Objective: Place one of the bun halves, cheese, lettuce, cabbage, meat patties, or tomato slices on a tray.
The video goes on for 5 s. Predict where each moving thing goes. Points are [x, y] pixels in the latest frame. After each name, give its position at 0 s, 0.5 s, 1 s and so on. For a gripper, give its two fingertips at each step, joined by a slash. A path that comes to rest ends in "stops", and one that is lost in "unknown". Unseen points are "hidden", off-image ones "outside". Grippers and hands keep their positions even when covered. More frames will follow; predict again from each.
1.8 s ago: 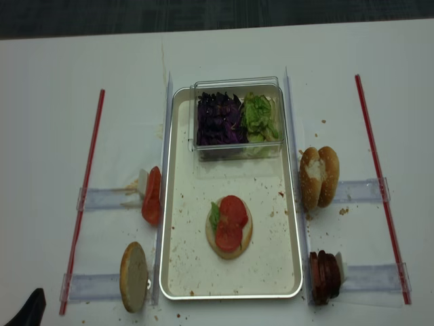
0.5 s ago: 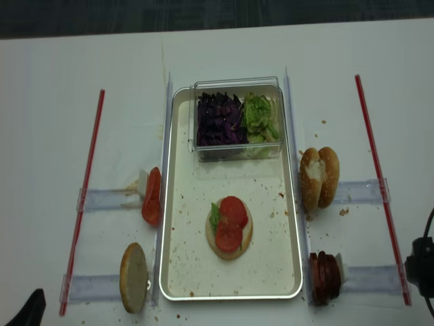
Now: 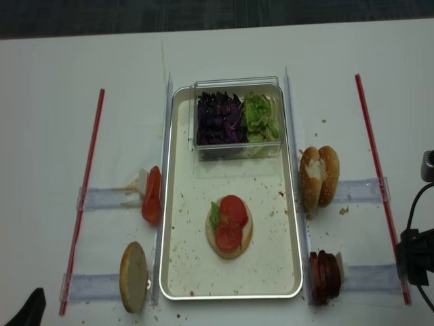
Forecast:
right gripper: [401, 275]/[433, 275] [391, 269]/[433, 270] [356, 272]/[398, 272] [321, 275]/[364, 274] [294, 277]/[337, 275] [291, 278]/[334, 276] [297, 279]/[330, 277] [306, 279]/[327, 278] [313, 279]/[324, 278] [315, 274]/[322, 274] [315, 271]/[322, 270]

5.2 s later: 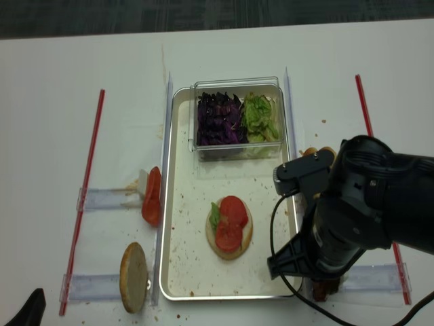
round reddish-brown meat slice: [319, 274] [321, 272] [325, 265] [338, 241] [330, 211] [275, 195] [253, 195] [238, 206] [229, 214] [226, 221] [230, 226]
right gripper: [315, 271]/[322, 270] [317, 269]/[324, 268] [322, 262]/[328, 261] [335, 238]/[341, 238] [327, 210]/[333, 210] [277, 196]/[282, 197] [255, 195]/[260, 197] [240, 205]/[245, 207] [230, 213]/[234, 215] [227, 219]/[232, 221] [217, 226]/[248, 225]

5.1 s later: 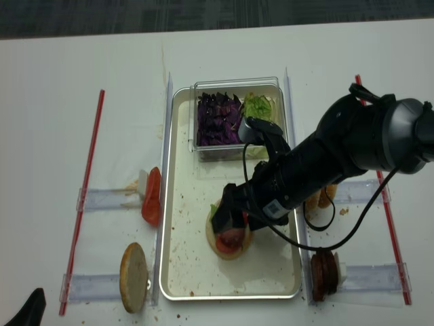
right gripper: [214, 228]/[252, 226] [214, 225]/[252, 221] [235, 216]/[270, 214] [268, 222]/[303, 217] [284, 220]/[320, 215] [281, 209]/[320, 205] [314, 195]/[355, 191] [377, 177]/[423, 175] [399, 219]/[433, 217] [417, 275]/[433, 275] outside

